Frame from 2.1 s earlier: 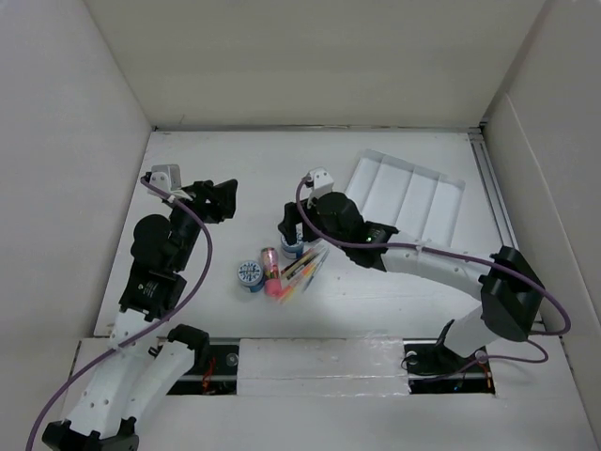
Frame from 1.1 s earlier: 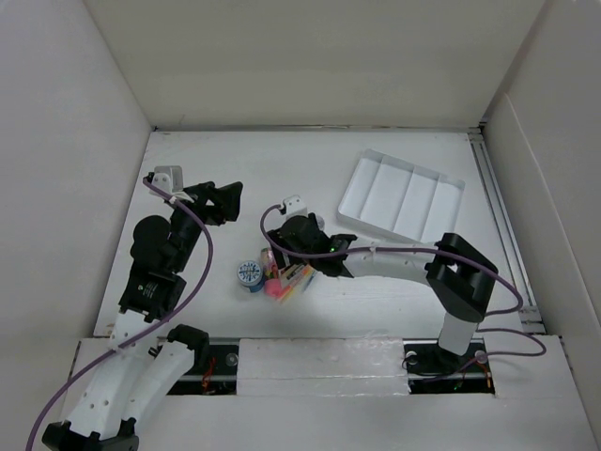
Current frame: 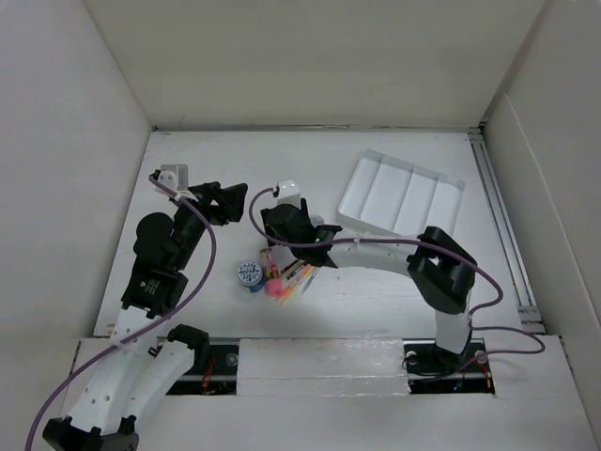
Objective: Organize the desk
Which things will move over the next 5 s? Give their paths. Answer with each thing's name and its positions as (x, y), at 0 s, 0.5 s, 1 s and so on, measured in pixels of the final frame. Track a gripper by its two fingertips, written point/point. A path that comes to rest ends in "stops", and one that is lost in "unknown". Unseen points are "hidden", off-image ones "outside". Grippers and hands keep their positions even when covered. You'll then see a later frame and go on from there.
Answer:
blue jar with patterned lid: hidden hidden hidden (384, 166) (393, 172) (395, 173) (395, 173) (395, 173) (395, 173) (395, 173) hidden
blue jar with patterned lid: (250, 276) (250, 276) (250, 276) (250, 276) (250, 276) (250, 276) (250, 276) (250, 276) hidden (289, 209) hidden
clear tube with pink cap: (271, 272) (271, 272) (271, 272) (271, 272) (271, 272) (271, 272) (271, 272) (271, 272) (272, 272) (273, 272) (257, 276)
robot's left gripper: (218, 182)/(244, 183) (221, 182)/(246, 183) (221, 181)/(247, 183) (222, 181)/(247, 183) (222, 181)/(247, 183) (216, 182)/(240, 181) (190, 188)/(216, 178) (189, 188)/(214, 178) (193, 188)/(218, 179) stops
robot's right gripper: (271, 226)/(293, 220) (350, 153)/(372, 158) (366, 159)/(385, 165) (382, 158)/(400, 166) (391, 160)/(411, 173) (357, 171)/(357, 171) (249, 261)/(272, 242) (234, 281)/(255, 259) (240, 285)/(256, 268) (291, 199)/(313, 197) (376, 186)/(394, 197)

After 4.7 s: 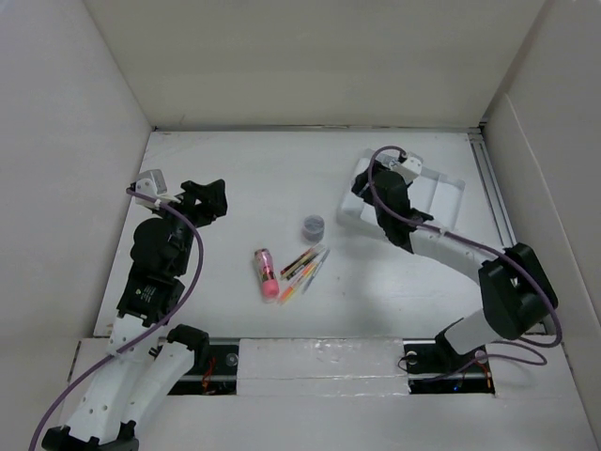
clear tube with pink cap: (267, 273) (249, 279) (241, 281) (257, 277) (267, 273) (266, 269) (352, 165) (357, 178) (358, 188) stops
robot's right gripper: (356, 177)/(376, 186) (379, 179)/(397, 191) (367, 183)/(379, 189) (256, 250)/(281, 241) (248, 272)/(269, 262) (251, 261)/(267, 255) (353, 147)/(367, 156) (363, 169)/(376, 177) (364, 165)/(374, 172) (300, 214)/(330, 215) (302, 226)/(329, 225)

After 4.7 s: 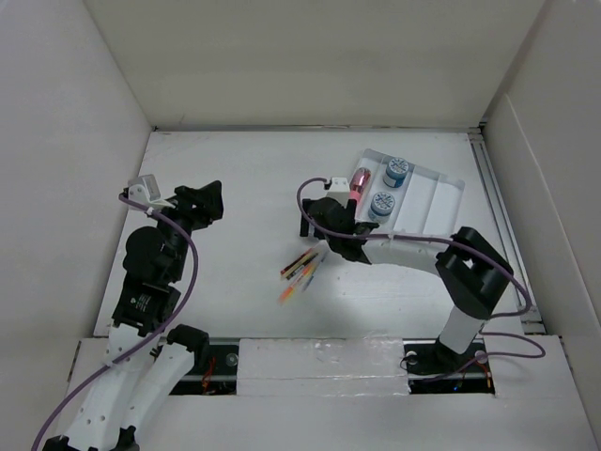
small translucent gray container: (314, 227) hidden hidden (431, 187) (427, 177) (425, 182) stops
light blue pen: (316, 271) (316, 271) (316, 271) (316, 271) (316, 271) (316, 271) (316, 271) (316, 271) (316, 271) (318, 271) (327, 263)
robot's right gripper: (305, 221)/(335, 221) (306, 224)/(325, 222) (365, 169)/(384, 179) (431, 175)/(443, 191) (431, 166)/(442, 182) (426, 169)/(439, 185) (417, 169)/(429, 182) (332, 218)/(341, 220) (315, 265)/(325, 265) (315, 269)/(321, 269) (324, 266)/(324, 266)

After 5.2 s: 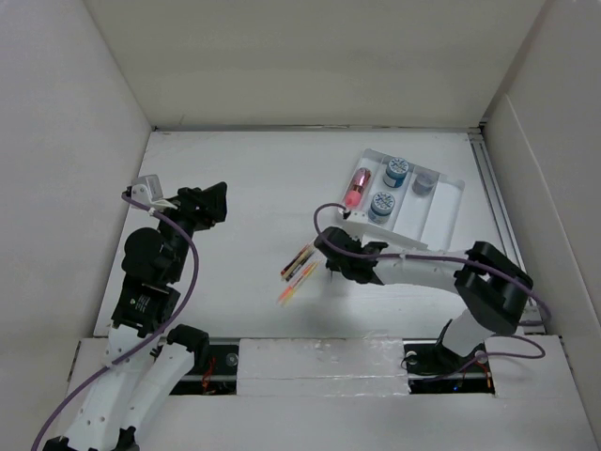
light blue pen: (332, 257) (416, 217) (435, 209) (444, 209) (439, 217) (430, 216) stops
orange highlighter pen: (295, 283) (295, 283) (295, 283) (295, 283) (295, 283) (295, 283) hidden hidden hidden (324, 280) (331, 281)
robot's left gripper: (199, 187)/(223, 182) (220, 188)/(242, 188) (232, 209)/(252, 217) (225, 231)/(247, 237) (222, 231)/(245, 236) (229, 231)/(251, 236) (226, 233)/(248, 240) stops
robot's right gripper: (333, 258)/(333, 258) (413, 216)/(413, 216) (451, 204)/(451, 205) (450, 204)/(454, 208) (421, 187)/(425, 190) (350, 253)/(353, 253) (290, 285)/(301, 284) (293, 282)/(304, 281) (304, 280)/(313, 281) (315, 282)/(329, 284) (332, 283)/(340, 285)

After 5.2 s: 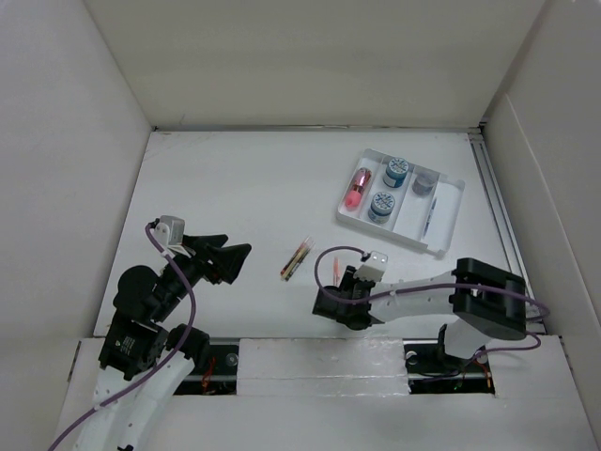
orange highlighter pen: (336, 281) (344, 281) hidden (364, 264) (427, 218) (445, 212) (444, 225) (443, 226) (443, 226) (443, 226) hidden
yellow highlighter pen: hidden (432, 301) (452, 304) hidden (500, 316) hidden hidden (500, 316) stops
robot's left gripper: (227, 235)/(249, 244) (230, 235)/(252, 244) (229, 236)/(251, 245) (228, 236)/(250, 245) (227, 236)/(249, 246) (226, 237)/(248, 247) (231, 236)/(252, 246) (260, 226)/(275, 232) (317, 206)/(332, 213) (419, 276)/(433, 295) (441, 274)/(454, 294)
robot's right gripper: (347, 285)/(360, 289) (354, 280)/(367, 287) (344, 271)/(360, 279) (351, 266)/(351, 266) (434, 205)/(434, 205) (449, 213)/(449, 213) (442, 201)/(457, 218) (428, 151)/(432, 152) (430, 110)/(432, 109) (330, 150)/(331, 148) (343, 211)/(340, 204)

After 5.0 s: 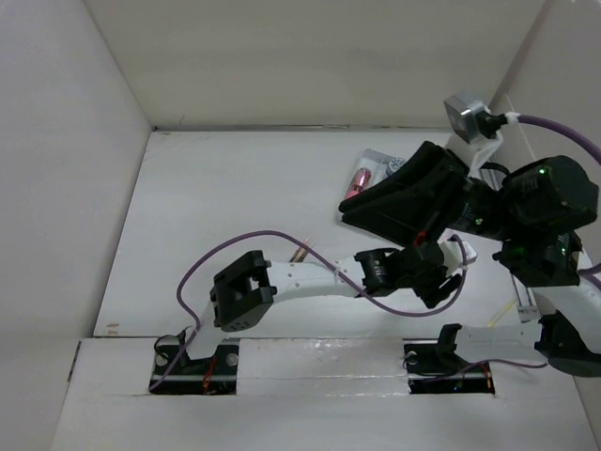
black and clear pen: (300, 261) (300, 261) (300, 261) (300, 261) hidden (300, 261) (300, 261) (300, 261) (301, 261) (310, 260) (313, 260)
robot's left gripper: (437, 276)/(450, 295) (472, 282)/(482, 304) (481, 297)/(490, 318) (434, 284)/(445, 301) (370, 208)/(387, 223) (204, 225)/(210, 226) (249, 227)/(267, 233) (252, 201)/(276, 208) (243, 202)/(269, 203) (196, 195)/(222, 187) (193, 197)/(219, 187)
robot's right gripper: (339, 209)/(337, 202) (294, 225)/(289, 215) (256, 222)/(251, 212) (275, 213)/(274, 209) (425, 181)/(425, 181) (310, 244)/(315, 243) (292, 268)/(303, 268) (296, 256)/(305, 257) (299, 259)/(307, 260) (311, 259)/(317, 260) (313, 261)/(317, 262)

